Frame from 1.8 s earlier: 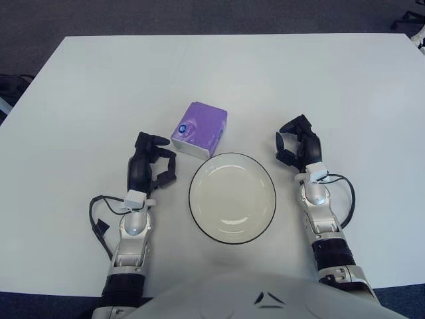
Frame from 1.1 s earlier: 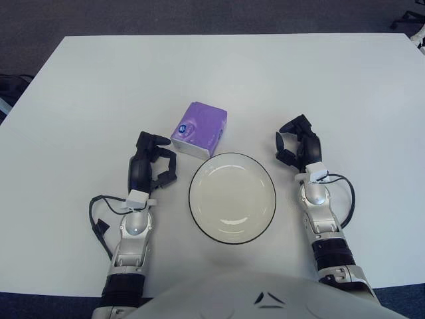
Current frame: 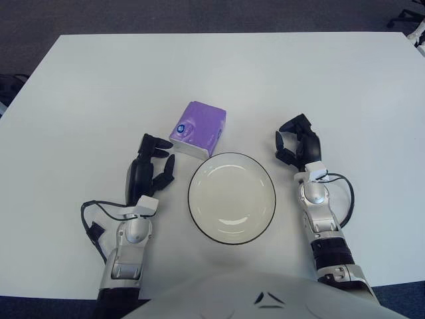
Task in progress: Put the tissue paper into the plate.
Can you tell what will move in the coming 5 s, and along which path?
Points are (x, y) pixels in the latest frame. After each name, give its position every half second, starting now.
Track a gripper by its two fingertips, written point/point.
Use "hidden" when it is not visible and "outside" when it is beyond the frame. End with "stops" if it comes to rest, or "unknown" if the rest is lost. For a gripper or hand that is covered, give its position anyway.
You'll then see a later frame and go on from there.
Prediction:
left gripper: (173, 154)/(173, 146) (164, 156)/(150, 132) (167, 152)/(141, 113) (173, 142)/(144, 94) (184, 134)/(154, 80) (196, 130)/(172, 69) (203, 130)/(192, 70) (206, 132)/(198, 81) (209, 133)/(204, 91) (214, 139)/(214, 101) (218, 138)/(216, 99)

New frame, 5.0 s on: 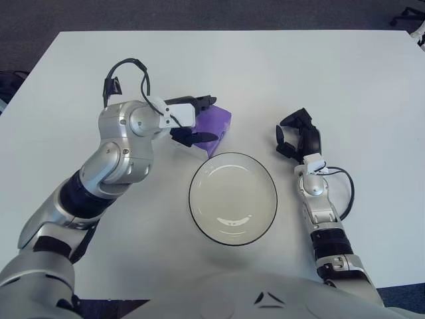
purple tissue pack: (201, 130) (201, 130) (201, 130) (201, 130) (201, 130) (202, 130) (204, 130) (207, 129) (208, 127) (209, 125) (208, 122)
left gripper: (218, 138)/(216, 99) (225, 114)/(209, 79) (230, 112)/(207, 75) (234, 115)/(205, 80) (234, 124)/(205, 89) (234, 135)/(207, 100) (234, 136)/(206, 102) (234, 139)/(205, 102) (232, 140)/(206, 99) (230, 139)/(206, 95) (229, 136)/(206, 92)

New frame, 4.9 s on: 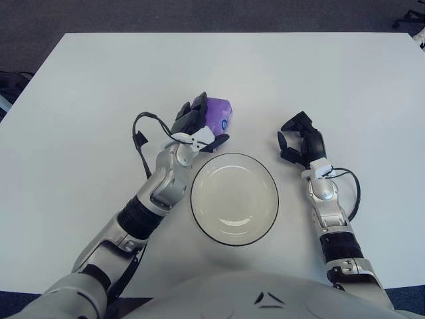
purple tissue pack: (209, 122) (208, 122) (208, 122) (207, 123) (206, 124) (204, 124) (202, 122) (196, 115) (190, 110) (183, 110) (179, 113)
left gripper: (229, 136)/(205, 92) (227, 138)/(208, 92) (223, 139)/(210, 94) (217, 140)/(213, 100) (211, 140)/(216, 105) (207, 139)/(217, 108) (205, 136)/(214, 108) (200, 130)/(206, 104) (194, 126)/(197, 100) (189, 126)/(188, 100) (185, 128)/(183, 102)
right gripper: (279, 132)/(281, 130) (281, 132)/(283, 130) (282, 132)/(284, 130) (283, 132)/(286, 128) (285, 132)/(287, 127) (287, 132)/(289, 126) stops

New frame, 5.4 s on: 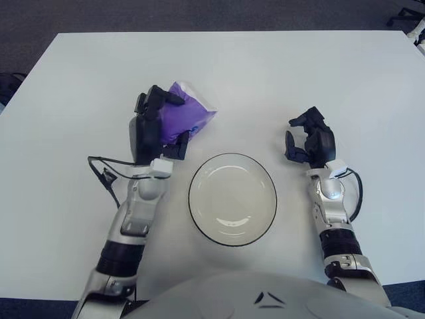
purple tissue pack: (185, 114) (191, 112) (201, 122) (227, 155) (238, 180) (237, 187) (238, 181) (242, 177) (243, 181) (240, 183) (240, 183)
left gripper: (188, 131)/(185, 102) (191, 135)/(192, 103) (199, 146)/(210, 116) (215, 175)/(239, 148) (224, 194)/(252, 173) (225, 198)/(254, 180) (231, 196)/(255, 174) (238, 196)/(263, 156) (239, 193)/(271, 131) (229, 186)/(260, 119) (213, 171)/(237, 110)

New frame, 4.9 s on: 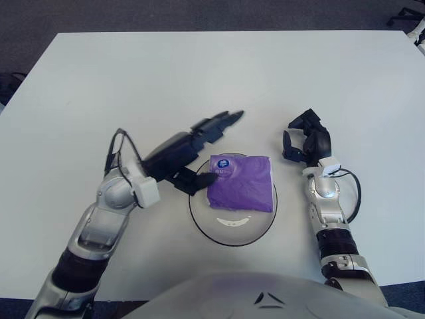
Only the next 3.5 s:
left gripper: (218, 175)/(244, 111) (195, 151)/(211, 108) (172, 126)/(179, 105) (160, 116)/(162, 108) (163, 128)/(167, 119) (166, 139)/(172, 130) (166, 144)/(176, 136) (166, 145)/(178, 140)

